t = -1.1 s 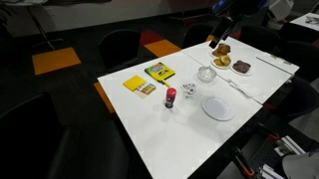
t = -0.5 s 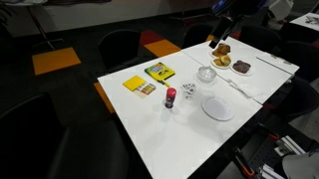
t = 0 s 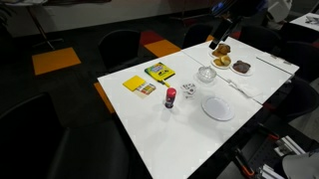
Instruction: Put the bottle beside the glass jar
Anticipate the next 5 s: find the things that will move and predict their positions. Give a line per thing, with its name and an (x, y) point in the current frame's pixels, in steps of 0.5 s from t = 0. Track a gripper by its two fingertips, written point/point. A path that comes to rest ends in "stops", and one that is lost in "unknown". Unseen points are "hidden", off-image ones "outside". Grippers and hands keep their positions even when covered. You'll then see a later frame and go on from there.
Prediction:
dark bottle with red cap: (170, 98) (170, 98) (170, 98) (170, 98) (170, 98) (170, 98) (170, 98) (170, 98) (169, 98) (169, 98) (171, 85)
gripper: (221, 39)/(212, 47) (211, 46)/(205, 54) (194, 60)/(191, 69) (192, 62)/(189, 72) (187, 70)/(183, 80) (187, 82)/(183, 93) (183, 85)/(180, 96) (175, 85)/(171, 96) (168, 89)/(165, 98) (167, 91)/(164, 97) (167, 79)/(165, 85)

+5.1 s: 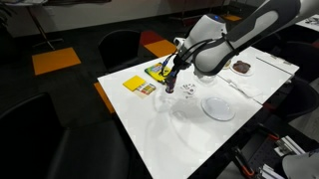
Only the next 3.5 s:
dark bottle with red cap: (171, 83) (190, 68) (204, 65) (202, 64) (198, 66) (195, 68) (194, 71) (194, 72)
gripper: (169, 76)/(166, 82) (189, 63)/(185, 68) (205, 59)/(200, 64) (201, 59)/(196, 63) (196, 58)/(191, 61) (197, 63)/(192, 65) (198, 64)/(191, 66) (194, 61)/(185, 63)

